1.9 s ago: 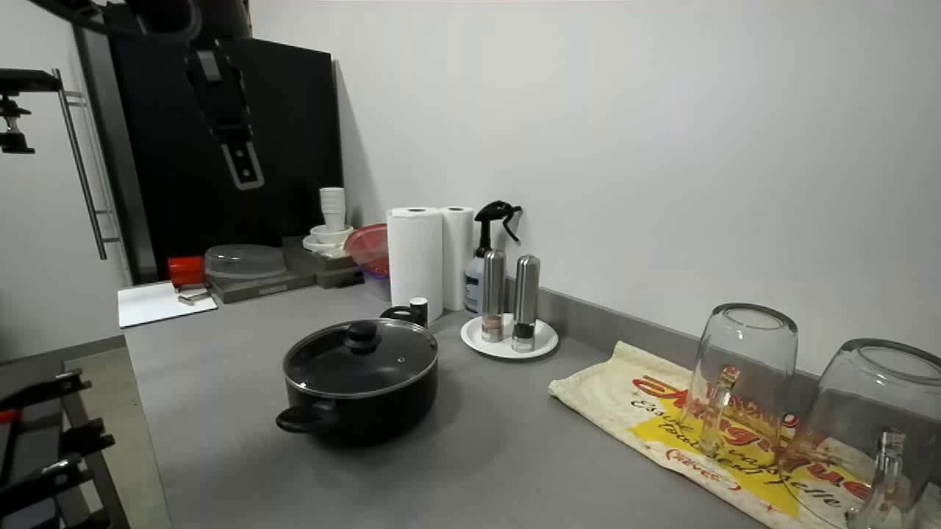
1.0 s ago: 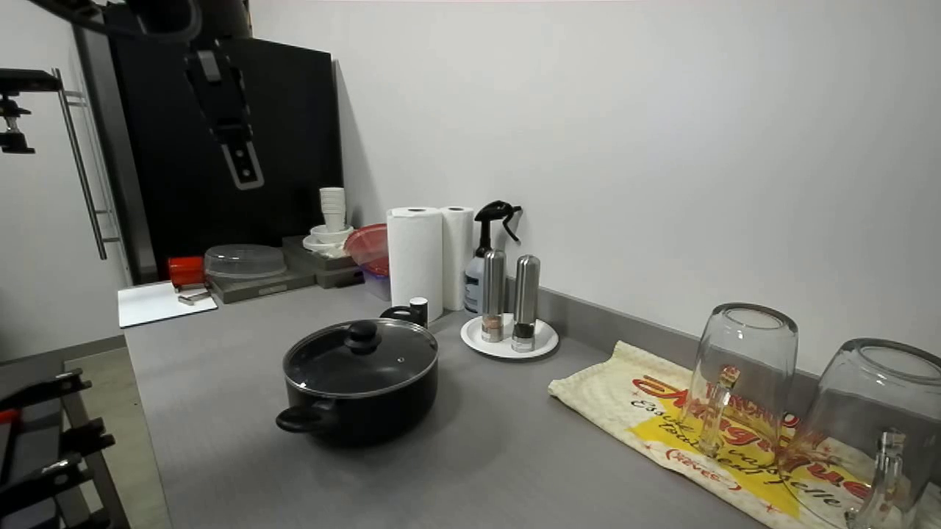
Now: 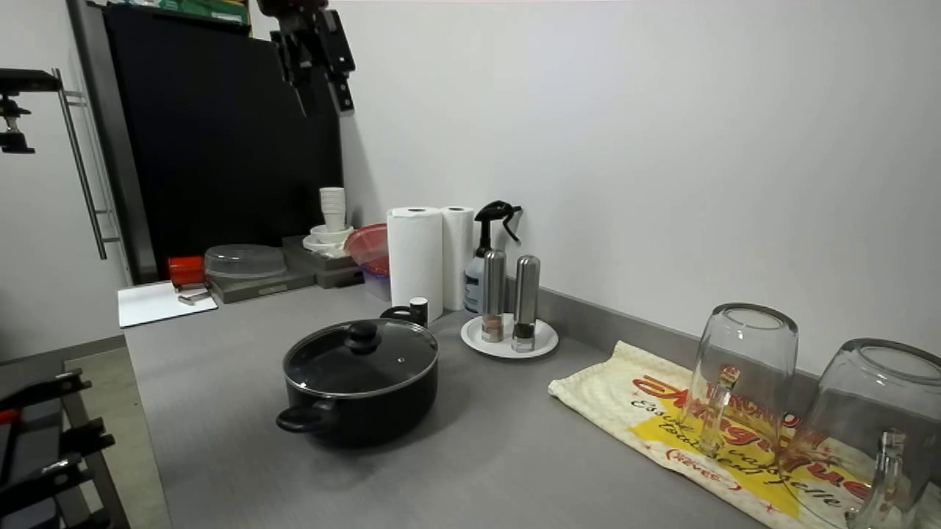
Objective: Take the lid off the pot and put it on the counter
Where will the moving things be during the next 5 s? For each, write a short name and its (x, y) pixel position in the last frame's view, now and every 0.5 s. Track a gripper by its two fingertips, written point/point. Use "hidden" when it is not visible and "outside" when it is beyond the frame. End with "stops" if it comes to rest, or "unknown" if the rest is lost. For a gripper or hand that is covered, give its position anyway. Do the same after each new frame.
gripper: (349, 115)/(318, 118) (352, 224)/(321, 216) (334, 328)/(307, 309) (373, 308)/(349, 293) (381, 308)/(357, 293) (380, 316)/(356, 300) (379, 334)/(355, 316) (380, 340)/(355, 320) (384, 330)/(357, 309) (378, 343)/(352, 321) (371, 346)/(353, 330)

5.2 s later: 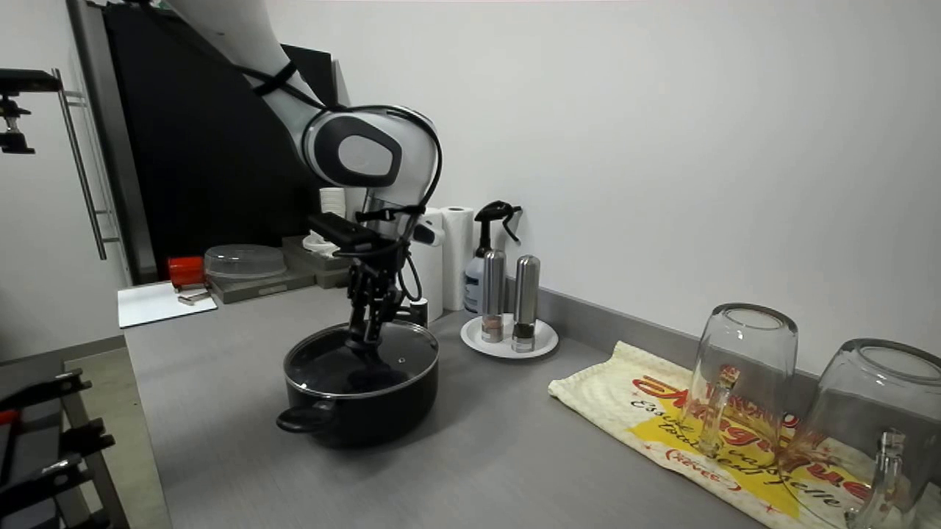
glass pot lid with black knob: (362, 359) (363, 356) (376, 322) (371, 258) (339, 222) (313, 232) (299, 275) (286, 309) (276, 322) (275, 328) (274, 332)
gripper: (370, 343)/(356, 331) (370, 344)/(357, 332) (383, 305)/(368, 295) (380, 236)/(362, 235) (347, 195)/(328, 198) (319, 214)/(300, 216) (308, 269)/(289, 269) (293, 294)/(274, 294) (286, 307)/(266, 307) (287, 315)/(267, 315) (286, 318)/(266, 317)

